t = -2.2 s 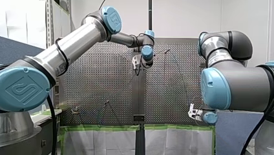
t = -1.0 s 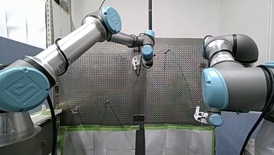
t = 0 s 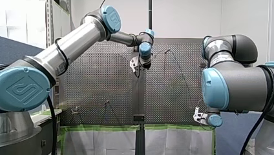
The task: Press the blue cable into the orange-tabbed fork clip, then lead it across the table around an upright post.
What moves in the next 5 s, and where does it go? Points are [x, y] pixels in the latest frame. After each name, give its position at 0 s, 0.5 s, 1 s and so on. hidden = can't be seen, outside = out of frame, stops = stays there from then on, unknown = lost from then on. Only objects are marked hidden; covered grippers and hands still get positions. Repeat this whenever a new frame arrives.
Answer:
robot's left gripper: [147, 66] [149, 60] [153, 52] [157, 46] [160, 46] [162, 45] [161, 45] [157, 46] [156, 46] [156, 49] [152, 41]

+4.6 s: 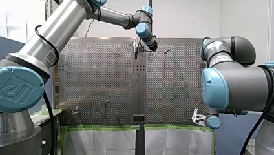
robot's left gripper: [155, 48] [150, 39] [146, 30] [142, 22] [141, 30] [139, 42] [137, 51] [133, 63] [129, 69] [124, 76] [118, 85]

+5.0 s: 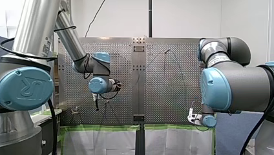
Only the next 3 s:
robot's left gripper: [118, 85] [113, 95] stops

